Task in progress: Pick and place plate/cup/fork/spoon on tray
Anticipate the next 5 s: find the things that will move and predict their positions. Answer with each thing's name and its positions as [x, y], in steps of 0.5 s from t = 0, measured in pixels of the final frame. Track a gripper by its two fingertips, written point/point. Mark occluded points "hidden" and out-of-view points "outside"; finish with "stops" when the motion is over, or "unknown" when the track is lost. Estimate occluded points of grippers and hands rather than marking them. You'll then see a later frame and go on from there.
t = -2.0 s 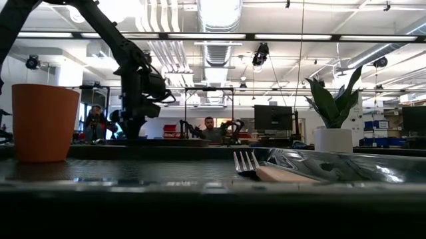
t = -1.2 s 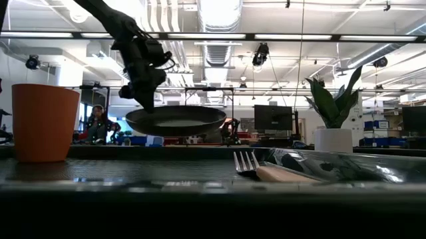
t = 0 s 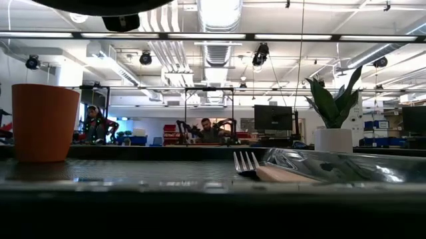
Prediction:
dark round plate: [100, 0] [67, 0] [47, 101] [37, 124] [43, 143] [43, 141] [54, 142] [64, 143] [68, 143] stops
orange cup: [45, 123] [45, 123] hidden hidden [38, 123] stops
robot's left gripper: [128, 10]/[128, 10] [105, 28]/[105, 28] [80, 127]/[80, 127] [95, 148]/[95, 148] [93, 145]/[93, 145] [95, 125]/[95, 125] [97, 122]/[94, 119] [123, 130]/[121, 128] [115, 137]/[113, 135] [117, 124]/[114, 121] [108, 123]/[105, 119]

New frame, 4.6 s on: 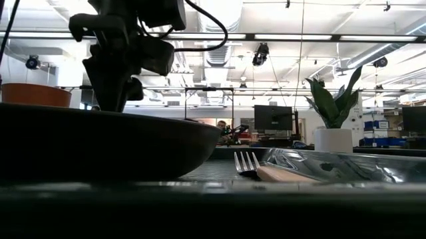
dark round plate: [69, 143] [69, 143] [69, 143] [69, 143] [69, 143] [63, 144] [53, 145] [43, 145] stops
robot's left gripper: [115, 122]/[112, 118] [107, 123]/[105, 120] [127, 120]/[125, 115] [99, 131]/[93, 120] [94, 142]/[88, 134] [86, 137]/[86, 136] [70, 134]/[70, 134] [79, 135]/[79, 135] [111, 118]/[107, 114] [166, 37]/[164, 31] [114, 21]/[112, 14]
robot's right gripper: outside outside outside outside outside outside outside outside outside outside [287, 73]/[293, 78]

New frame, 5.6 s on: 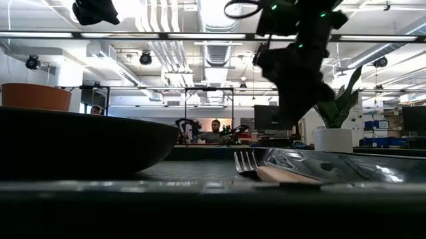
spoon with wooden handle: hidden hidden hidden hidden [282, 56] [242, 19] [178, 33] [200, 81] [219, 158] [214, 165] [206, 168]
robot's left gripper: [118, 21]/[117, 15] [117, 20]/[116, 14] [117, 20]/[116, 14] [116, 20]/[116, 14] [115, 24]/[114, 18] [108, 25]/[106, 19] [100, 23]/[98, 18] stops
robot's right gripper: [277, 134]/[284, 137] [268, 165]/[275, 165] [270, 173]/[276, 172] [276, 162]/[277, 162] [280, 65]/[282, 67] [225, 52]/[228, 55] [194, 63]/[199, 66] [198, 134]/[204, 137] [214, 190]/[220, 192] [203, 194]/[208, 196] [197, 198]/[203, 200]

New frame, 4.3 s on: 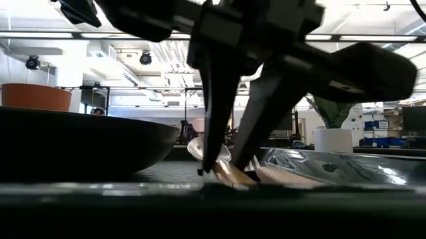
dark round plate: [41, 144] [41, 144] [41, 144] [41, 144] [41, 144] [41, 144] [54, 144] [120, 145] [169, 145] [208, 146] [205, 146]
spoon with wooden handle: [220, 164] [205, 167] [206, 168] [208, 167] [208, 167] [208, 167] [216, 166] [254, 157] hidden hidden hidden
black tray: [200, 186] [200, 186] [200, 186] [200, 186] [200, 186] [200, 186] [199, 184] [196, 175] [203, 169] [208, 165] [204, 165]
orange cup: [35, 123] [35, 123] [35, 123] [35, 123] [35, 123] [35, 123] [43, 123] [79, 124] [112, 126] [138, 127] [136, 127]
fork with wooden handle: [272, 171] [272, 171] [272, 171] [272, 171] [272, 171] [272, 171] [274, 169] [286, 161] hidden hidden hidden
robot's left gripper: [100, 23]/[97, 19] [100, 23]/[97, 19] [100, 23]/[97, 19] [100, 23]/[97, 19] [100, 23]/[97, 19] [99, 23]/[97, 18] [100, 24]/[97, 19] [100, 24]/[97, 19] [88, 35]/[86, 30] [100, 91]/[100, 87] [97, 140]/[98, 139]
robot's right gripper: [212, 196]/[218, 197] [198, 198]/[204, 200] [186, 189]/[213, 199] [266, 106]/[280, 107] [247, 106]/[256, 107] [226, 158]/[226, 158] [238, 176]/[238, 176] [250, 177]/[250, 177] [269, 179]/[269, 179] [258, 71]/[258, 71] outside

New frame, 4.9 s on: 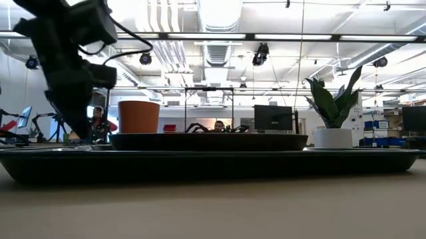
dark round plate: [208, 146] [190, 146] [170, 146] [155, 145] [155, 145] [155, 145] [155, 145] [196, 145] [200, 145] [209, 145] [212, 145]
spoon with wooden handle: hidden hidden hidden [256, 153] [256, 153] [256, 153] [256, 153] [290, 153] [294, 153] [302, 153] [304, 153]
black tray: [208, 165] [185, 165] [175, 163] [166, 162] [166, 162] [166, 162] [166, 162] [216, 161] [222, 161] [233, 161] [237, 161]
orange cup: [138, 127] [124, 127] [124, 128] [124, 129] [124, 129] [124, 129] [124, 129] [154, 129] [158, 129] [164, 130] [168, 130]
fork with wooden handle: hidden hidden hidden [276, 155] [276, 155] [276, 155] [276, 155] [309, 155] [313, 155] [319, 155] [322, 155]
robot's left gripper: [88, 137]/[89, 137] [88, 155]/[89, 156] [88, 145]/[89, 147] [53, 115]/[55, 115] [36, 136]/[37, 136] [19, 160]/[19, 160] [40, 158]/[40, 158] [87, 153]/[87, 153] [92, 152]/[92, 152] [110, 146]/[110, 146] [111, 146]/[111, 146]
robot's right gripper: outside outside outside outside outside outside outside outside outside outside [346, 77]/[346, 77]

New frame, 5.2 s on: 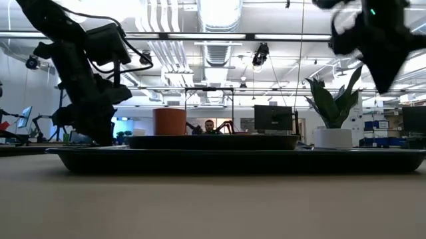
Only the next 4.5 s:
dark round plate: [213, 145] [213, 145] [213, 145] [194, 145] [187, 145] [191, 145] [191, 145] [185, 145] [181, 145] [175, 145]
spoon with wooden handle: [306, 153] [306, 153] [306, 153] [295, 153] [295, 153] [298, 153] [295, 153] [291, 153] [288, 153] [287, 153]
black tray: [239, 161] [239, 161] [239, 161] [222, 161] [216, 161] [220, 162] [218, 162] [211, 162] [206, 162] [203, 162]
orange cup: [169, 130] [169, 130] [169, 130] [165, 130] [164, 130] [163, 130] [161, 129] [158, 129] stops
fork with wooden handle: [323, 155] [323, 155] [323, 155] [314, 154] [315, 155] [318, 155] [316, 155] [312, 155] stops
robot's left gripper: [110, 146]/[110, 146] [108, 148]/[108, 148] [109, 148]/[109, 148] [106, 149]/[106, 149] [101, 150]/[101, 150] [98, 150]/[98, 150] [91, 150]/[91, 150] [90, 134]/[90, 134] [73, 148]/[73, 148] [74, 147]/[74, 147]
robot's right gripper: [378, 112]/[378, 112] [398, 172]/[398, 172] [376, 182]/[376, 182] [365, 184]/[365, 184] [362, 181]/[363, 181] [371, 182]/[371, 182] [366, 178]/[366, 178] [365, 158]/[365, 158] [359, 181]/[359, 181] [359, 179]/[359, 179]

